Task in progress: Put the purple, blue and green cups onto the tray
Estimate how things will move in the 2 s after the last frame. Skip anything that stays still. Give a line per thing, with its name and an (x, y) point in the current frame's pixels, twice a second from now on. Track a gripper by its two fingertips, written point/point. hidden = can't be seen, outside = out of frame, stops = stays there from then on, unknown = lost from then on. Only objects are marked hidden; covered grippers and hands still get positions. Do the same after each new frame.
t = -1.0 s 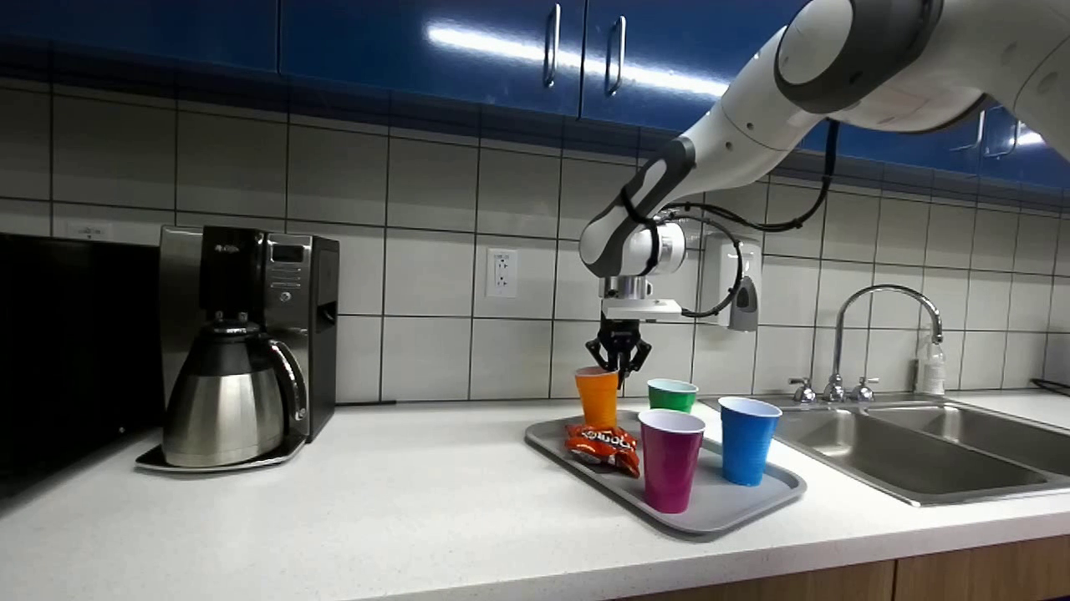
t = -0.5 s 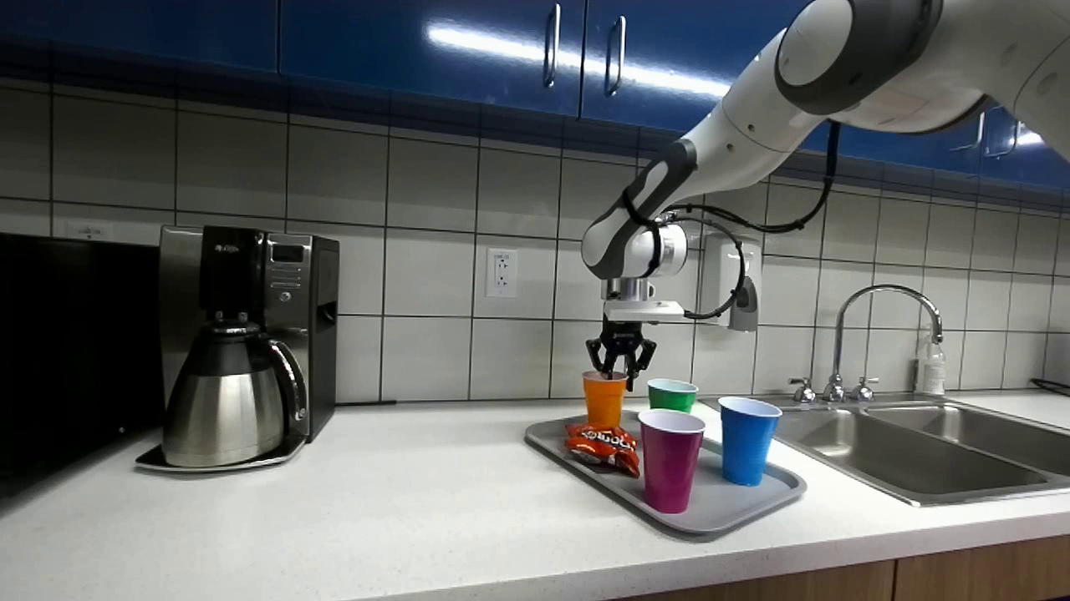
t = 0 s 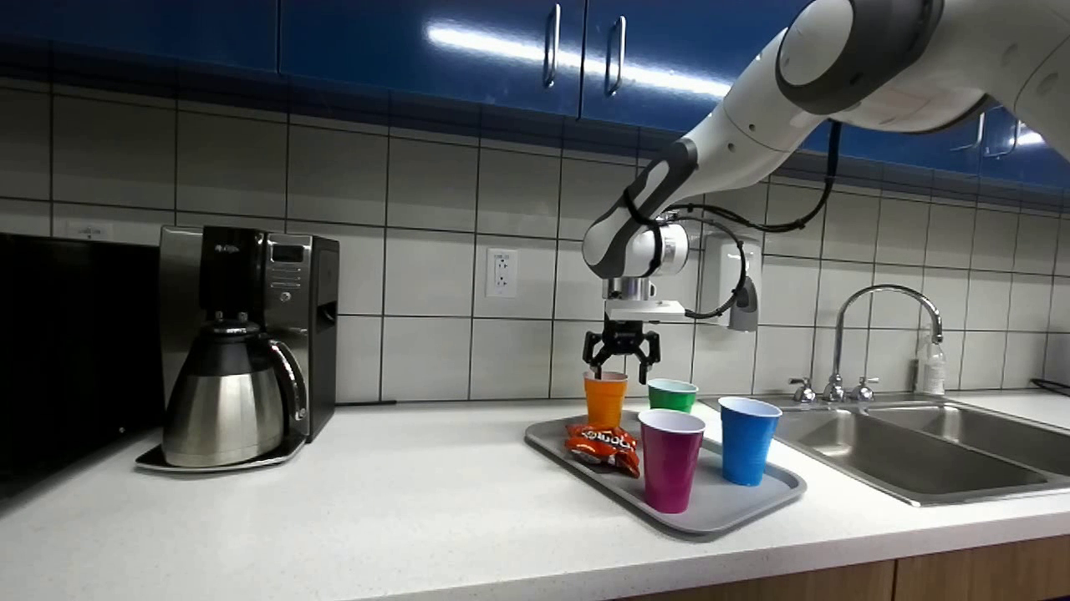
gripper: (640, 383)/(601, 385) (645, 376)/(606, 378) (650, 359)/(610, 359) (661, 349)/(620, 350) (686, 348)/(644, 349)

